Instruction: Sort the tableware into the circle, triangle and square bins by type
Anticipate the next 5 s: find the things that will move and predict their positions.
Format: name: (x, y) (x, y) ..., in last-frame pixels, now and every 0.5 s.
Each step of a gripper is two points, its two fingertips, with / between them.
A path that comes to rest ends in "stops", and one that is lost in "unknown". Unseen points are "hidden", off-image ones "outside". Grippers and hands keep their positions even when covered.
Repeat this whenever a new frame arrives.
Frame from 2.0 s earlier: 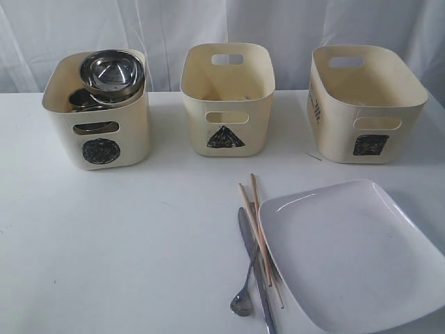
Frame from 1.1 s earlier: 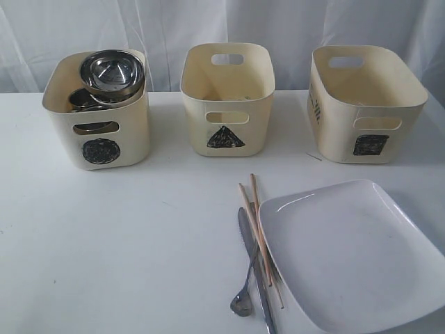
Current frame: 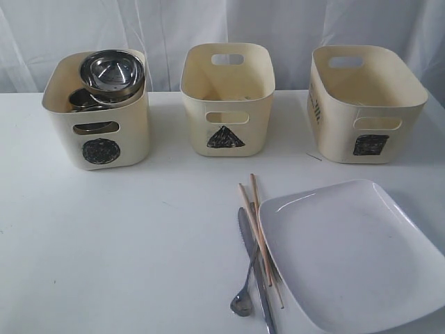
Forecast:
robot's right gripper: outside outside outside outside (424, 188)/outside (351, 193)/(388, 195) (257, 154)/(288, 149) (231, 156)/(259, 154) (247, 180)/(276, 176) (245, 185)/(273, 181) (243, 180)/(270, 177)

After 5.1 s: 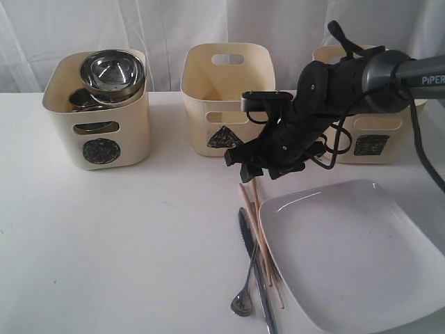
wooden chopstick: (268, 241) (268, 241) (268, 241) (268, 241) (268, 242) (269, 244) (265, 237) (254, 220) (259, 182) (273, 102) (279, 36)
wooden chopstick: (255, 235) (255, 235) (255, 235) (255, 234) (255, 234) (255, 234) (244, 242) (219, 261) stops
robot's right gripper: (243, 178)/(270, 175) (242, 175)/(269, 172) (243, 189)/(270, 187) (246, 192)/(268, 191) (246, 191)/(267, 190) (249, 191)/(264, 190) (244, 194)/(248, 194) (231, 173)/(234, 173) (229, 122)/(233, 122) (257, 3)/(262, 4) outside

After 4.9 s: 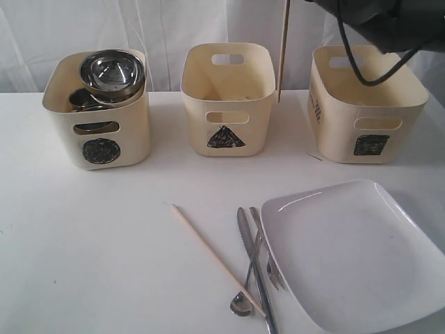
wooden chopstick: (284, 38) (262, 21) (249, 10) (239, 65) (235, 113) hidden hidden hidden hidden hidden hidden
robot's right gripper: outside outside outside outside outside (257, 106)/(277, 100) (207, 241)/(230, 221) (210, 257)/(231, 237) (204, 272)/(224, 251) (204, 284)/(223, 262) (204, 284)/(223, 262)

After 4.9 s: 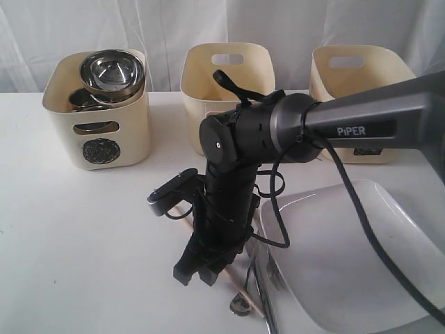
wooden chopstick: (219, 260) (219, 260) (219, 260) (200, 253) (181, 246) (173, 143) (228, 74) (264, 41) (274, 29) (269, 26) (254, 29)
robot's right gripper: (204, 284)/(223, 262) (204, 284)/(223, 262) (207, 286)/(226, 264) (214, 286)/(222, 277) (188, 264)/(192, 261) (164, 155)/(169, 153) (239, 101)/(243, 100) (256, 36)/(261, 36) (256, 37)/(260, 36) (265, 26)/(269, 26) (251, 43)/(255, 42)

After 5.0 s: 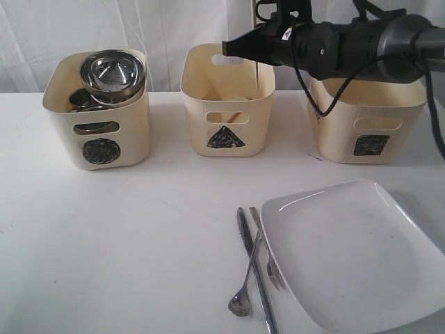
wooden chopstick: (254, 29) (250, 48) (247, 56) (242, 75) (229, 108) (227, 115) stops
robot's right gripper: (251, 43)/(255, 42) (246, 53)/(250, 53) (245, 71)/(249, 71) (244, 77)/(249, 76) (246, 78)/(256, 77) (266, 90)/(278, 88) (277, 185)/(289, 183) (281, 231)/(293, 229) (268, 237)/(280, 236) (229, 277)/(255, 271) (227, 267)/(253, 267)

